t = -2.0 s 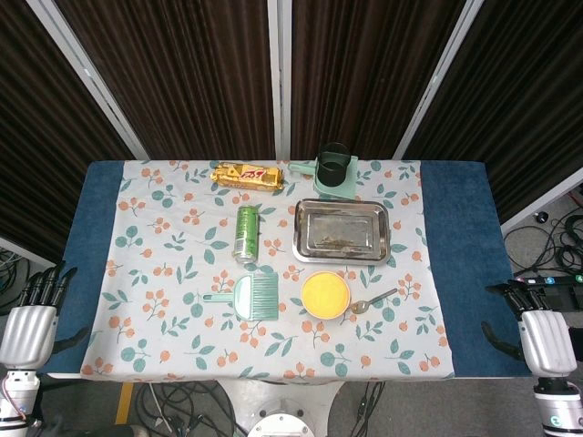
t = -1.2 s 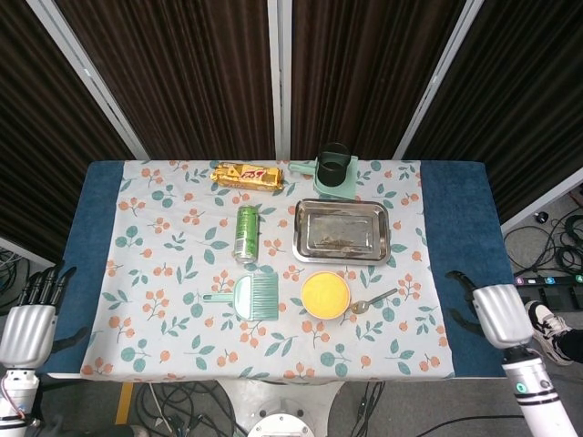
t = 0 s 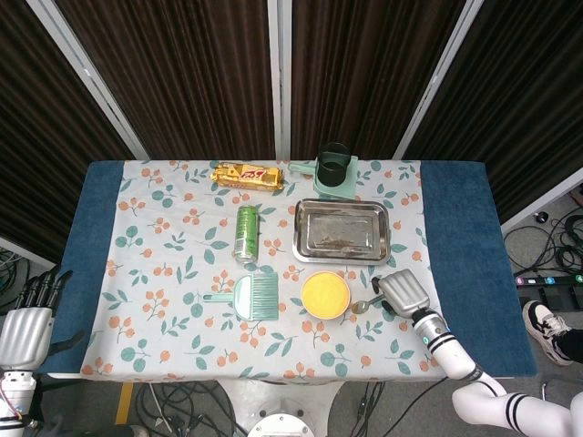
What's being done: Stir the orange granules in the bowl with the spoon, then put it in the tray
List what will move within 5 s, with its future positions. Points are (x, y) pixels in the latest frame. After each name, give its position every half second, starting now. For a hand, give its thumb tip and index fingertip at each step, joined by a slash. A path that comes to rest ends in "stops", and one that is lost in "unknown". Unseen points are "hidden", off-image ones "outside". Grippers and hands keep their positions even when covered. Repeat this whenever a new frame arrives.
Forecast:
metal spoon: (373, 301) (373, 301) (373, 299) (360, 277) (338, 282) (331, 290) (332, 290) (332, 290) (332, 289) (339, 276) (332, 278)
left robot hand: (85, 331)/(72, 270) (85, 332)/(72, 271) (83, 333)/(70, 272) (81, 335)/(67, 273) (79, 336)/(64, 275) stops
right robot hand: (383, 302)/(376, 291) (382, 301)/(377, 294) (382, 298)/(378, 291) (369, 273)/(364, 267) (346, 279)/(339, 272) (339, 287)/(331, 279) (340, 288)/(332, 280) (339, 288)/(332, 281) (338, 286)/(332, 278) (343, 273)/(333, 267) (336, 275)/(326, 269)

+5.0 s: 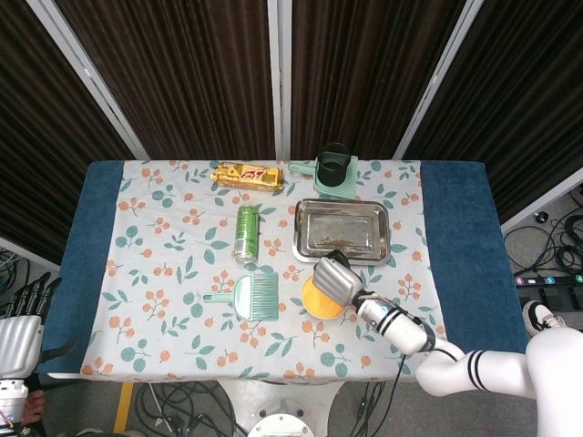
metal spoon: (332, 278) (327, 290) (334, 288) (338, 276) (325, 290) (333, 290) (336, 281) (333, 278) (324, 282) (328, 278) (322, 282)
right robot hand: (336, 275)/(326, 269) (332, 288)/(321, 283) (337, 286)/(326, 281) (342, 273)/(332, 269) (330, 287)/(319, 282) (338, 286)/(329, 280) (343, 278)/(335, 270) (337, 275)/(326, 270) (327, 280)/(316, 275) (331, 277)/(320, 271) (325, 282)/(314, 277)

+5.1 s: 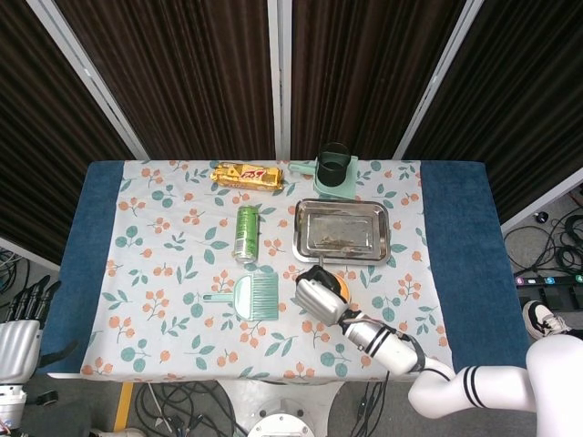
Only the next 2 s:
metal spoon: (321, 283) (330, 275) (341, 262) (340, 237) (341, 234)
left robot hand: (77, 341)/(61, 281) (80, 339)/(66, 279) (84, 338)/(70, 277) stops
right robot hand: (324, 283)/(313, 278) (333, 277)/(322, 271) (345, 259)/(334, 251) (350, 236)/(344, 227) (351, 234)/(347, 223)

